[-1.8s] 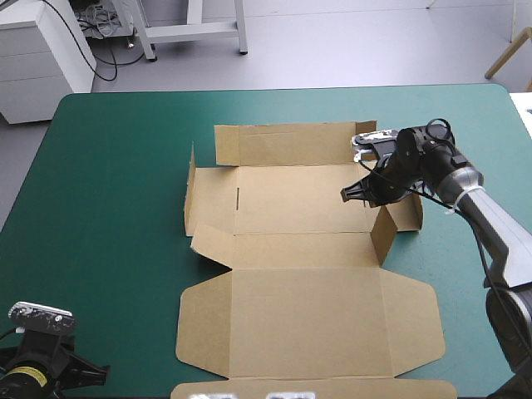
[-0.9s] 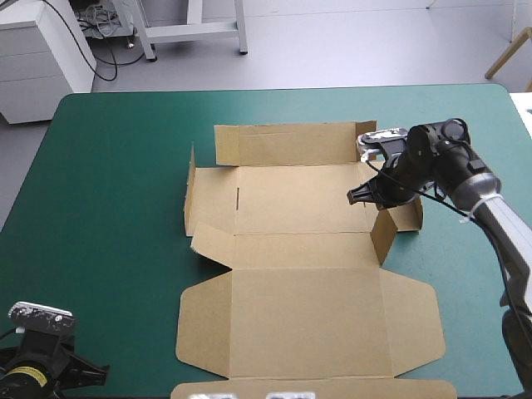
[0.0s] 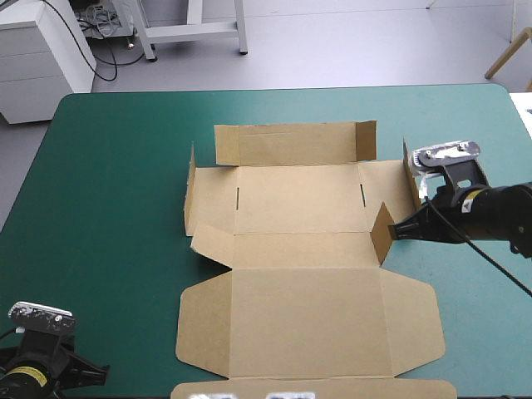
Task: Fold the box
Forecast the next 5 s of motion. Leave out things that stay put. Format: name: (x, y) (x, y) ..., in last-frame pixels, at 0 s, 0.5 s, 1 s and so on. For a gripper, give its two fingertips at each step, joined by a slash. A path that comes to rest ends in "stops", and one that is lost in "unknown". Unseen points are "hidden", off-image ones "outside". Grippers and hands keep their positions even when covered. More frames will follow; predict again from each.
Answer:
brown cardboard box: (306, 262) (306, 262) (306, 262) (306, 262) (306, 262) (306, 262) (306, 262) (307, 261) (303, 259) (290, 255) (276, 250)
right gripper: (410, 227)/(433, 219) (420, 235)/(441, 227) (421, 234)/(442, 226) (414, 235)/(439, 221) (405, 233)/(433, 220) (387, 231)/(415, 227) (382, 232)/(402, 229) (378, 233)/(389, 231) (368, 227)/(373, 226) (335, 205)/(339, 203) (303, 183)/(305, 179)

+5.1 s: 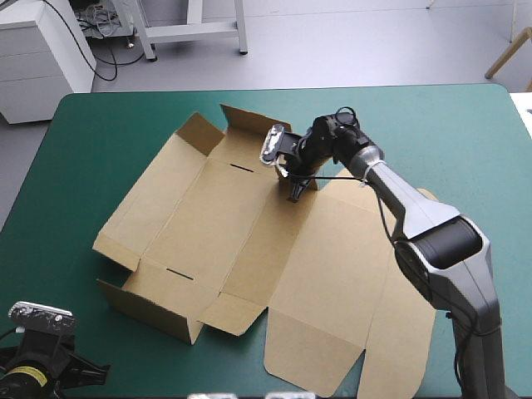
brown cardboard box: (274, 249) (247, 263) (240, 270) stops
left gripper: (63, 344)/(68, 345) (69, 342)/(74, 343) (71, 342)/(76, 342) (71, 342)/(76, 342) (71, 342)/(76, 342) (71, 342)/(76, 342) (67, 333)/(80, 336) (59, 310)/(88, 317) (52, 254)/(89, 258) (3, 212)/(25, 215) outside
right gripper: (298, 180)/(300, 175) (253, 188)/(254, 183) (239, 193)/(239, 185) (252, 190)/(251, 170) (331, 212)/(340, 194) (440, 249)/(464, 243) (482, 274)/(513, 274) (458, 287)/(486, 287) stops

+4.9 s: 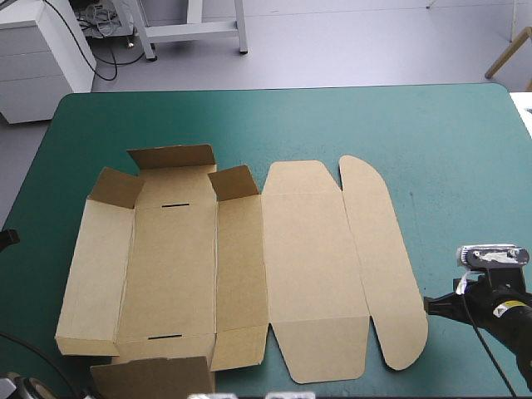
brown cardboard box: (241, 271) (241, 271) (241, 271) (241, 271) (241, 271) (241, 271) (242, 271) (243, 271) (244, 271) (251, 259) (263, 257)
left gripper: outside (13, 246)/(8, 265) (49, 275)/(42, 291) (84, 290)/(71, 307) (111, 292)/(90, 311) (106, 299)/(100, 306) (106, 296)/(103, 301) (109, 298)/(105, 303) (111, 301)/(106, 305) (113, 269)/(109, 272) (139, 212)/(135, 211)

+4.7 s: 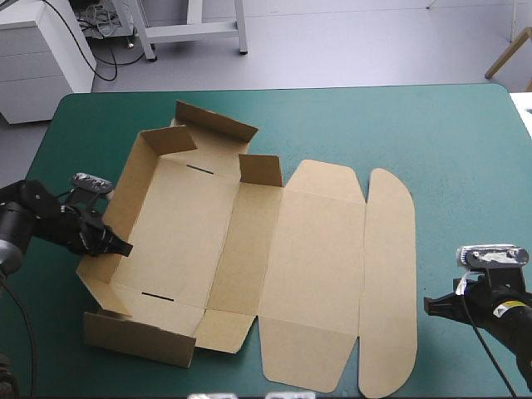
brown cardboard box: (256, 251) (268, 262) (281, 270) (290, 275) (299, 280) (306, 284) stops
left gripper: (115, 245)/(111, 248) (156, 190)/(153, 186) (201, 163)/(199, 158) (222, 171)/(221, 166) (243, 180)/(243, 174) (258, 185)/(258, 180) stops
right gripper: (458, 283)/(486, 283) (458, 284)/(486, 284) (456, 286)/(485, 285) (456, 287)/(484, 284) (456, 288)/(483, 283) (445, 284)/(480, 278) (421, 271)/(473, 268) (424, 261)/(475, 257) (437, 211)/(479, 207) (435, 163)/(452, 147) (416, 165)/(424, 142)

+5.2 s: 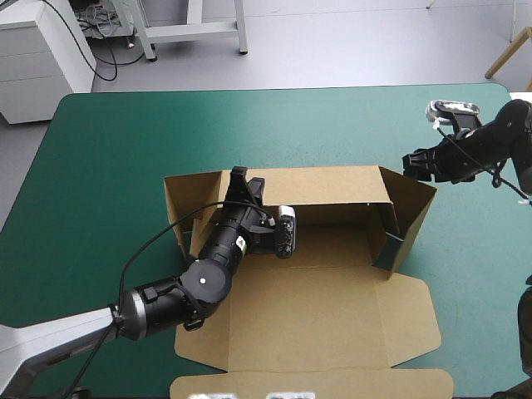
left gripper: (258, 185)/(258, 180) (258, 185)/(258, 180) (258, 185)/(258, 180) (257, 185)/(257, 180) (257, 185)/(257, 180) (256, 185)/(256, 179) (255, 184)/(255, 178) (257, 183)/(257, 177) (259, 191)/(259, 177) (261, 205)/(261, 176) (260, 212)/(260, 173)
right gripper: (408, 176)/(417, 155) (404, 206)/(406, 195) (389, 239)/(389, 232) (384, 242)/(384, 236) (380, 246)/(379, 240) (366, 242)/(364, 236) (356, 230)/(355, 223) (363, 221)/(369, 215) (368, 218)/(379, 213) (369, 217)/(378, 214) (372, 211)/(380, 208)

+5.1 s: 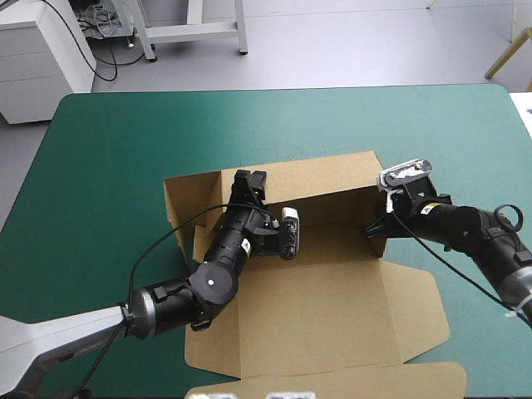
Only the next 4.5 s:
brown cardboard box: (309, 280) (308, 276) (307, 272) (305, 262) (305, 251) (304, 249) (303, 249) (303, 248) (303, 248) (307, 253)
left gripper: (260, 213)/(260, 173) (236, 198)/(236, 156) (212, 183)/(211, 139) (131, 157)/(158, 147) (67, 173)/(107, 187) (71, 200)/(97, 207) (74, 203)/(93, 211) (74, 201)/(87, 213) (74, 199)/(81, 214) (77, 196)/(84, 213)
right gripper: (373, 209)/(380, 207) (371, 200)/(378, 197) (369, 190)/(375, 188) (361, 174)/(367, 173) (352, 164)/(358, 162) (344, 156)/(351, 154) (342, 157)/(349, 155) (343, 165)/(349, 163) (344, 173)/(350, 170) (349, 176)/(355, 174)

